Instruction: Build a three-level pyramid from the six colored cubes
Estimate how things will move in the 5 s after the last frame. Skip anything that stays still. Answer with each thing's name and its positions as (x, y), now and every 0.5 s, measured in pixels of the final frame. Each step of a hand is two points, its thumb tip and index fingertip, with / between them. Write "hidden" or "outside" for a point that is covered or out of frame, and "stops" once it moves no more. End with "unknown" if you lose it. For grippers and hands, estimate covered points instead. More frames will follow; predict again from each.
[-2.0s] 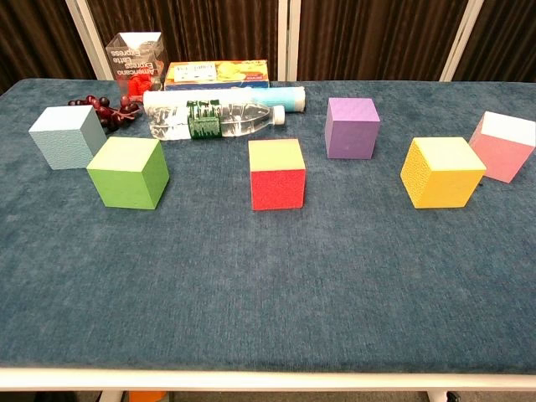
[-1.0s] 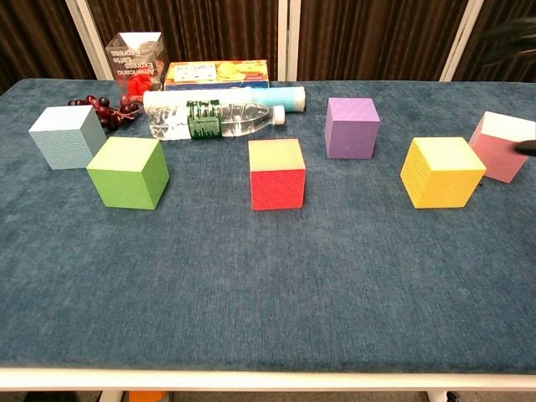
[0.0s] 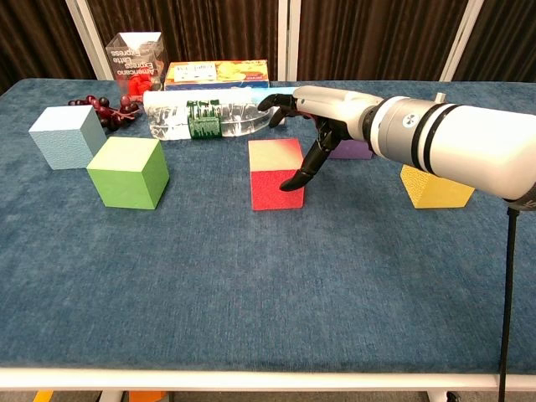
red cube: (276, 174) (277, 175) (305, 166) (322, 177) stops
green cube: (130, 173) (130, 173) (130, 173) (130, 173) (130, 173) (130, 173) (130, 173) (140, 165) (179, 156) (236, 161) (263, 164)
left robot hand: outside outside outside outside outside (79, 169)/(139, 100) (97, 186)/(153, 125) (121, 185)/(163, 127) (164, 173)/(193, 118) (224, 178)/(252, 123) (252, 182)/(280, 127)
right robot hand: (281, 188)/(259, 109) (268, 186)/(251, 113) (294, 176)/(278, 102) (329, 170)/(313, 101) (405, 80)/(405, 17) (490, 37)/(513, 0) (504, 48)/(533, 0) (506, 56)/(533, 0) (513, 54)/(534, 0) outside outside

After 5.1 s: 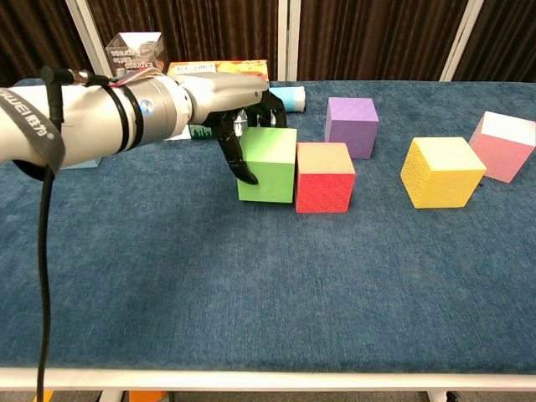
green cube: (267, 165) (272, 166) (269, 168) (271, 173) stops
left robot hand: (256, 183)/(284, 127) (262, 185)/(288, 129) (260, 186)/(286, 132) (262, 191)/(288, 136) (263, 193)/(289, 138) (267, 192)/(291, 138) (266, 193)/(294, 139) (267, 191)/(301, 134) (196, 147)/(229, 80) (102, 115)/(128, 45) (59, 121)/(81, 50)

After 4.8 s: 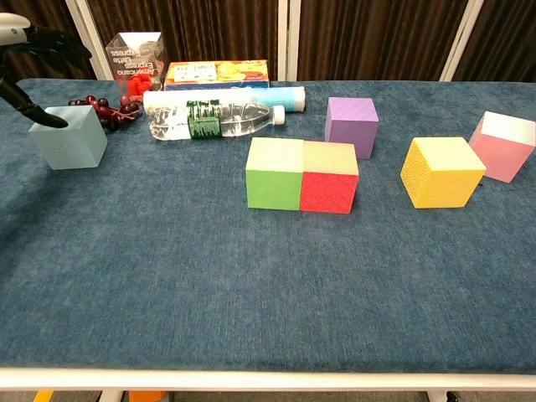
yellow cube: (442, 172) (442, 172) (441, 173) (416, 168) (392, 173) (384, 174) (381, 175) stops
left robot hand: (67, 125)/(90, 57) (46, 116)/(67, 40) (35, 106)/(54, 31) (28, 100)/(45, 23) (22, 97)/(39, 17) (19, 98)/(37, 18) (18, 100)/(35, 21) (19, 100)/(36, 21) (18, 98)/(35, 19) (16, 98)/(34, 19) (20, 127)/(51, 62)
right robot hand: outside (485, 184)/(456, 101) (447, 185)/(425, 110) (423, 180)/(403, 102) (394, 184)/(376, 107) (384, 185)/(367, 109) (383, 187)/(363, 111) (379, 188)/(359, 112) (379, 193)/(357, 117) (410, 168)/(384, 83) outside

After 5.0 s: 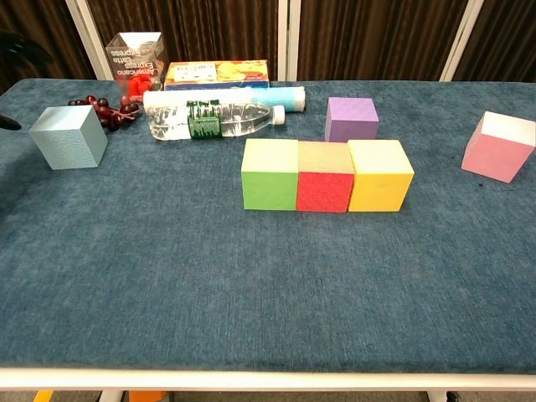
light blue cube: (70, 137) (70, 137) (70, 137) (76, 133) (127, 117) (213, 96) (276, 109) (293, 124) (297, 128) stops
left robot hand: (20, 127)/(51, 62) (47, 143)/(82, 86) (53, 150)/(91, 100) (63, 147)/(94, 101) (110, 130)/(141, 77) (193, 110)/(228, 49) (262, 123)/(295, 67) (284, 137)/(313, 83) (289, 136)/(326, 76) (284, 133)/(332, 77) (281, 142)/(329, 90)

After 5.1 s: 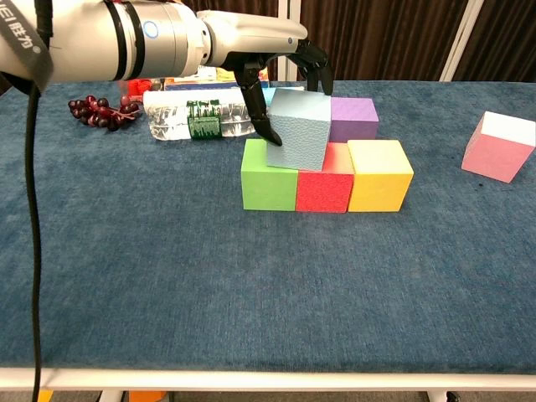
left robot hand: (281, 144)/(328, 94) (285, 132)/(323, 85) (291, 135)/(326, 86) (294, 138)/(327, 90) (297, 142)/(329, 94) (299, 143)/(330, 96) (300, 145)/(334, 94) (300, 147)/(343, 84) (303, 144)/(344, 82) (303, 138)/(344, 77) (296, 143)/(339, 85)

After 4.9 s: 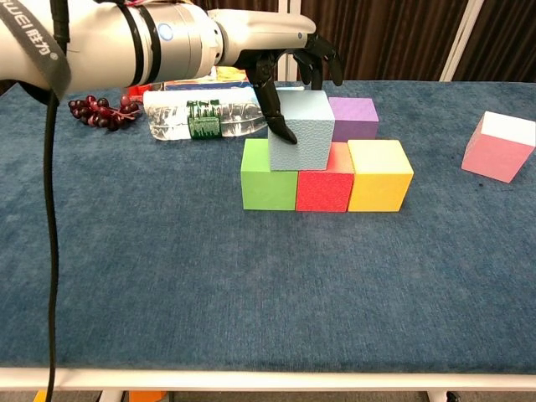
purple cube: (352, 128) (352, 128) (352, 128) (352, 128) (352, 128) (352, 128) (352, 128) (352, 128) (352, 128) (356, 111) (387, 87)
left robot hand: (296, 142)/(338, 85) (297, 145)/(340, 87) (298, 145)/(342, 88) (298, 142)/(344, 84) (279, 122)/(327, 58) (140, 72)/(128, 10) (38, 80)/(55, 1) (12, 95)/(37, 9) (3, 93)/(15, 10) outside outside
right robot hand: outside outside outside outside outside outside (431, 105)/(416, 28) (373, 122)/(350, 52) (360, 136)/(329, 71) (357, 123)/(328, 58) (391, 100)/(359, 21)

